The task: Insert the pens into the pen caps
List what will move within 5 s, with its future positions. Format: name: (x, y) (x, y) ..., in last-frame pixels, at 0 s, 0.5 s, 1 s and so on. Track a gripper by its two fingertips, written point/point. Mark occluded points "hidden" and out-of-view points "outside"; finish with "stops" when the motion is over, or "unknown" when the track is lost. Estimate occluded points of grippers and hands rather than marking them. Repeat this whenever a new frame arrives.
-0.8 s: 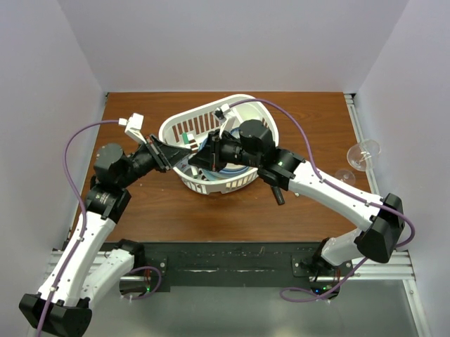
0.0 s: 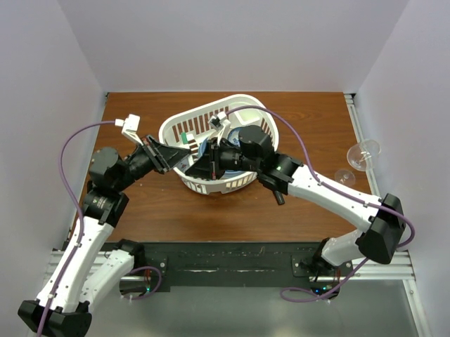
white pen with green cap: (188, 149) (192, 147) (195, 148) (195, 149) (195, 153) (192, 154) (186, 153) (182, 157) (178, 156) (176, 156) (173, 155)
robot's left gripper: (189, 150)/(190, 150) (186, 146)/(193, 147) (188, 138)/(196, 140) (190, 135)/(196, 137) (190, 132)/(194, 133) (192, 134)/(192, 134) (183, 135)/(183, 135) (178, 143)/(178, 143) (174, 142)/(174, 142) stops
robot's right gripper: (187, 172)/(188, 171) (190, 171)/(191, 170) (193, 172)/(194, 172) (193, 173)/(194, 172) (193, 175)/(194, 174) (192, 175)/(193, 174) (189, 171)/(190, 170) (188, 174)/(190, 173) (183, 173)/(184, 172) (181, 171)/(182, 169) (174, 170)/(175, 169)

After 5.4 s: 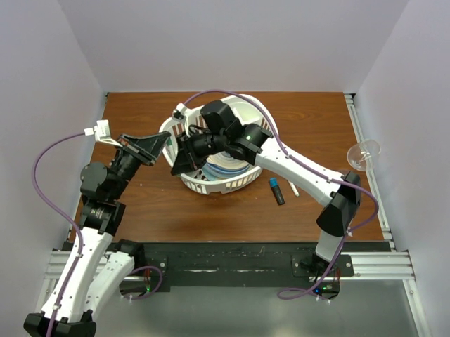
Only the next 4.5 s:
white pen with green cap: (172, 151) (170, 147) (230, 106) hidden (300, 169) (306, 174) (318, 176) (328, 173) stops
robot's left gripper: (172, 137)/(172, 137) (172, 135)/(172, 135) (179, 111)/(190, 111) (158, 135)/(179, 135) (153, 148)/(176, 146) (149, 148)/(172, 146) (148, 147)/(171, 145) (146, 146)/(169, 144) (155, 143)/(178, 145) (159, 140)/(181, 145)
robot's right gripper: (173, 167)/(174, 166) (172, 164)/(173, 163) (221, 113)/(223, 112) (296, 135)/(299, 135) (301, 176)/(304, 176) (301, 189)/(305, 188) (298, 189)/(305, 188) (298, 167)/(307, 166) (277, 134)/(301, 134) (278, 137)/(300, 139)

